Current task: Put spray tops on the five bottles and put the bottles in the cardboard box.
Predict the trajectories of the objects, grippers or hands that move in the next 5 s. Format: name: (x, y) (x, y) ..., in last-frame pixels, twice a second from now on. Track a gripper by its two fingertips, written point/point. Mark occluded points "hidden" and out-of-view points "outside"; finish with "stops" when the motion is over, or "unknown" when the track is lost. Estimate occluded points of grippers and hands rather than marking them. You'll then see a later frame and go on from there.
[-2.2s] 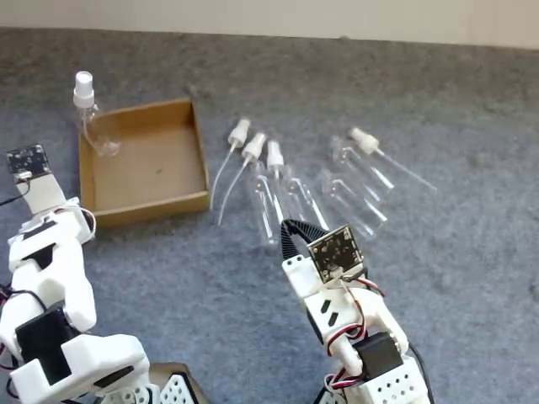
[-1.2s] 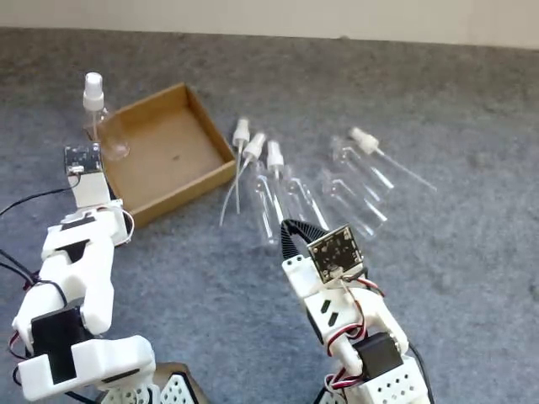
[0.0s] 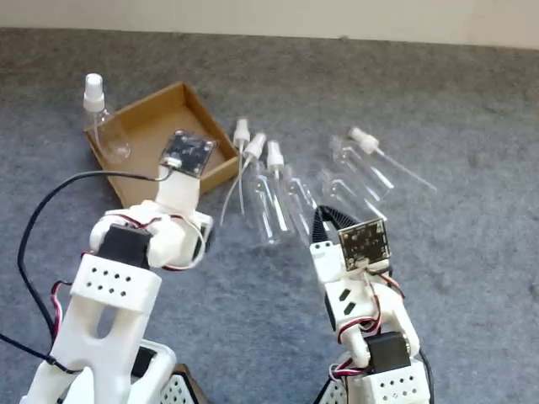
white spray top: (241, 172) (241, 172) (241, 172) (241, 172) (241, 172) (242, 172) (255, 176) (260, 178) (259, 178) (259, 178) (268, 182)
white spray top: (277, 177) (277, 177) (277, 177) (277, 177) (277, 177) (277, 177) (286, 178) (292, 178) (292, 178) (292, 178) (299, 180)
clear plastic bottle: (266, 205) (266, 205) (266, 205) (266, 205) (266, 205) (266, 205) (271, 207) (275, 210) (275, 210) (275, 210) (278, 214)
left gripper: (175, 223)/(182, 225) (190, 223)/(243, 240) (220, 167)/(256, 178) (231, 135)/(246, 139) (229, 134)/(236, 135) (226, 140)/(233, 142) (256, 153)/(262, 155) (266, 154)/(273, 156) (247, 144)/(253, 146) (245, 150)/(251, 152) (260, 160)/(266, 162)

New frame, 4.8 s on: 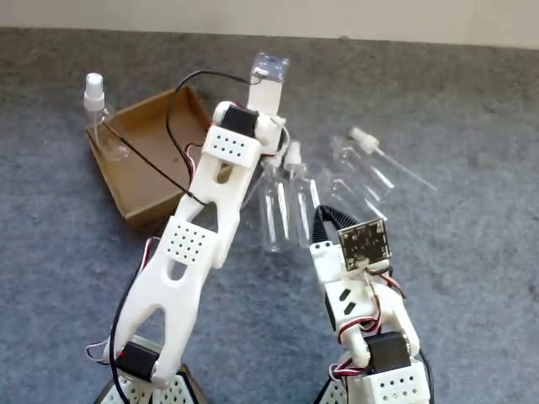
white spray top: (259, 178) (281, 187) (290, 194) (286, 191) (285, 190) (285, 190) (285, 190) (285, 190) (285, 190) hidden hidden
white spray top: (292, 178) (310, 183) (323, 189) (318, 186) stops
clear plastic bottle: (275, 210) (282, 221) (291, 227) (286, 226) (286, 226) (286, 226) (286, 226) (286, 226) (286, 226) (284, 226) (285, 219)
clear plastic bottle: (308, 207) (313, 214) (319, 220) (317, 220) (319, 220) stops
clear plastic bottle: (354, 205) (360, 204) (371, 205) (366, 207) stops
clear plastic bottle: (362, 169) (366, 167) (375, 161) stops
left gripper: (251, 154)/(258, 156) (273, 168)/(280, 171) (293, 181)/(300, 183) (286, 173)/(293, 176) (270, 157)/(279, 160) (271, 168)/(294, 177) (260, 211)/(297, 226) (259, 227)/(301, 243) (260, 229)/(305, 246) (264, 229)/(302, 244) (269, 222)/(302, 235)
right gripper: (318, 207)/(323, 205) (318, 207)/(323, 205) (318, 207)/(323, 205) (327, 205)/(332, 204) (386, 204)/(392, 203) (400, 206)/(405, 206) stops

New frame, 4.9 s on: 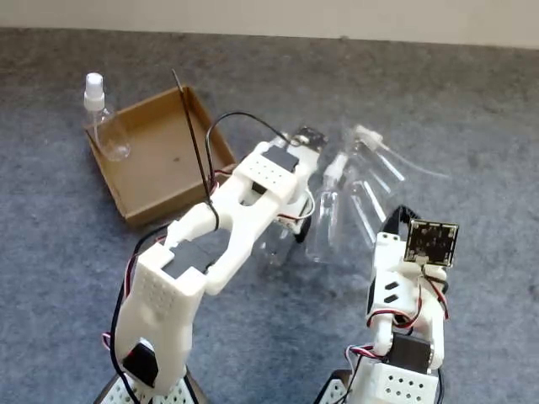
clear plastic bottle: (283, 226) (290, 201) (261, 163) (233, 207) (233, 208) (235, 212) (232, 212) (222, 214) stops
left gripper: (267, 229)/(300, 242) (275, 203)/(308, 216) (242, 161)/(289, 176) (212, 211)/(260, 223) (216, 211)/(264, 224) (216, 216)/(264, 229) (212, 216)/(261, 226) (201, 216)/(252, 222) stops
right gripper: (400, 206)/(405, 206) (399, 206)/(404, 206) (395, 205)/(400, 205) (413, 204)/(418, 204) (414, 204)/(419, 204) (429, 204)/(434, 204) (411, 193)/(417, 193) (373, 176)/(385, 175) (336, 155)/(364, 153) (330, 158)/(357, 156) (326, 163)/(352, 162)

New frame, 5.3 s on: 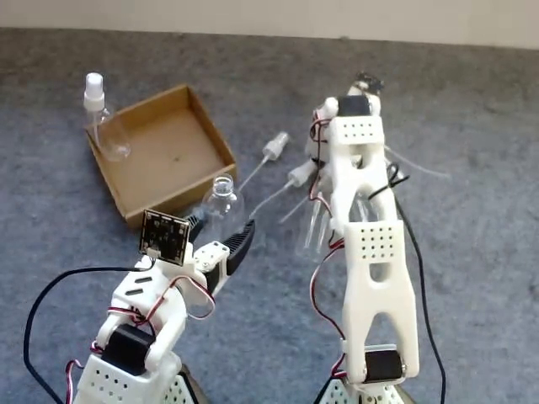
white spray top: (316, 184) (326, 163) (336, 142) (349, 120) (373, 99) (394, 103) (406, 162) (400, 202) (378, 192) (355, 206) (325, 237)
clear plastic bottle: (222, 214) (223, 214) (224, 215) (225, 215) (230, 215) (249, 226) (283, 250) (303, 273) (311, 284) stops
left gripper: (202, 215)/(253, 220) (203, 215)/(254, 220) (204, 216)/(255, 220) (205, 216)/(256, 220) (210, 215)/(261, 220) (227, 223)/(278, 232) (258, 243)/(309, 263) (278, 261)/(327, 289) (287, 271)/(336, 301) stops
right gripper: (323, 167)/(349, 165) (333, 141)/(357, 140) (343, 116)/(366, 116) (355, 90)/(379, 90) (376, 58)/(410, 63) (392, 56)/(435, 63) (403, 118)/(447, 125) (402, 162)/(443, 168) (384, 153)/(421, 157) (353, 173)/(389, 171) (314, 210)/(347, 201)

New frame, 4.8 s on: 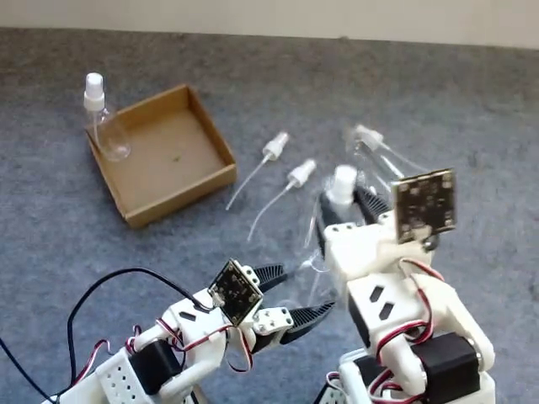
white spray top: (333, 226) (313, 254) (313, 262) (312, 268) (310, 262) (288, 235) (234, 191) (191, 165) (191, 164) (217, 171) (233, 178)
clear plastic bottle: (310, 284) (308, 284) (308, 284) (308, 284) (305, 280) (282, 257) (234, 214) (199, 185) (199, 185) (223, 192) (239, 200)
left gripper: (286, 270)/(335, 301) (286, 270)/(334, 303) (286, 271)/(334, 303) (286, 271)/(334, 303) (284, 268)/(331, 300) (263, 248)/(311, 272) (216, 208)/(268, 214) (177, 181)/(234, 177) (177, 181)/(235, 178) (202, 189)/(259, 190) (217, 196)/(274, 199)
right gripper: (323, 193)/(356, 186) (302, 236)/(334, 225) (302, 247)/(339, 230) (302, 256)/(345, 235) (305, 260)/(351, 234) (310, 264)/(352, 235) (303, 259)/(328, 241) (283, 242)/(288, 239) (259, 237)/(264, 234) (231, 254)/(235, 250) (244, 244)/(248, 240)

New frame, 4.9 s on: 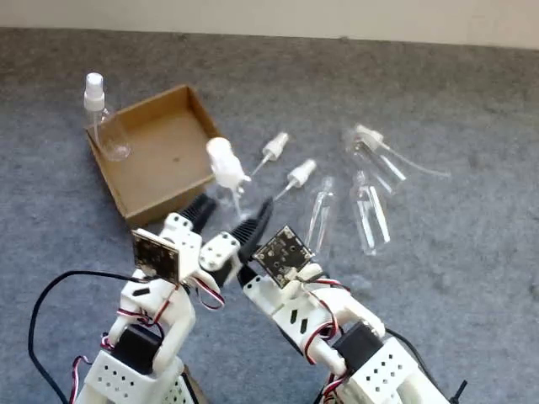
white spray top: (231, 177) (242, 183) (239, 183) (240, 190) (220, 192) (180, 186) (163, 161) (165, 117) (165, 82) stops
clear plastic bottle: (237, 199) (246, 204) (246, 203) (250, 206) (233, 202) (198, 190) (177, 170) (174, 134) (172, 100) stops
left gripper: (215, 195)/(272, 198) (224, 200)/(281, 205) (222, 198)/(282, 203) (225, 199)/(288, 207) (208, 196)/(271, 201) (173, 185)/(234, 183) (152, 165)/(210, 162) (151, 133)/(202, 133) (153, 102)/(199, 102) stops
right gripper: (237, 248)/(241, 244) (273, 229)/(278, 226) (264, 231)/(269, 227) (256, 237)/(261, 234) (261, 237)/(266, 234) (262, 237)/(267, 234) (262, 237)/(267, 234) (261, 234)/(266, 231) stops

